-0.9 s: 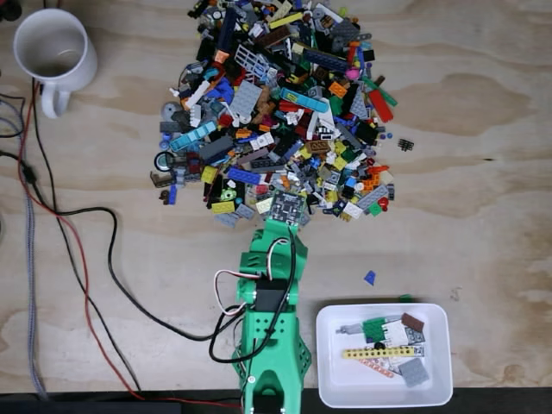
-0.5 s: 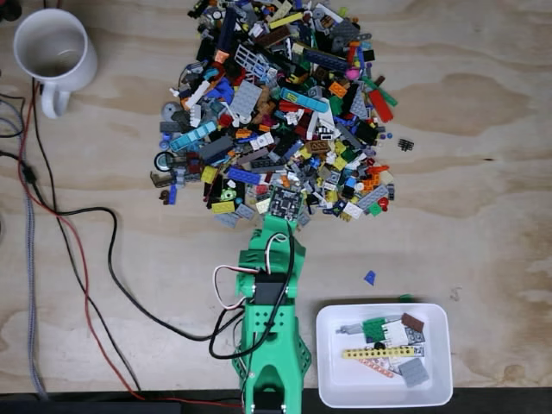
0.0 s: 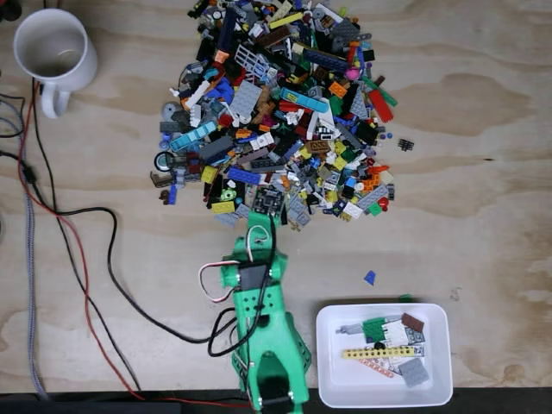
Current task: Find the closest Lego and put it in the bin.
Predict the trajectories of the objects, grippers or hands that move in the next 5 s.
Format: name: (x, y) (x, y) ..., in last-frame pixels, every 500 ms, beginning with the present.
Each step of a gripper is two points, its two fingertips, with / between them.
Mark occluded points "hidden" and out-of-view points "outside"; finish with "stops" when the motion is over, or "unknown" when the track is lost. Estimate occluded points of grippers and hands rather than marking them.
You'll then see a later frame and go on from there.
light gray Lego plate: (227, 219) hidden hidden hidden hidden hidden hidden hidden hidden hidden (402, 323)
gripper: (262, 262)/(260, 261) (229, 243)/(214, 231) (237, 234)/(221, 221) (242, 228)/(228, 219) (245, 227)/(228, 217) (243, 224)/(230, 217) (252, 230)/(239, 222) (326, 232)/(315, 219) (394, 325)/(390, 306) (395, 341)/(392, 312) (378, 255)/(368, 239)

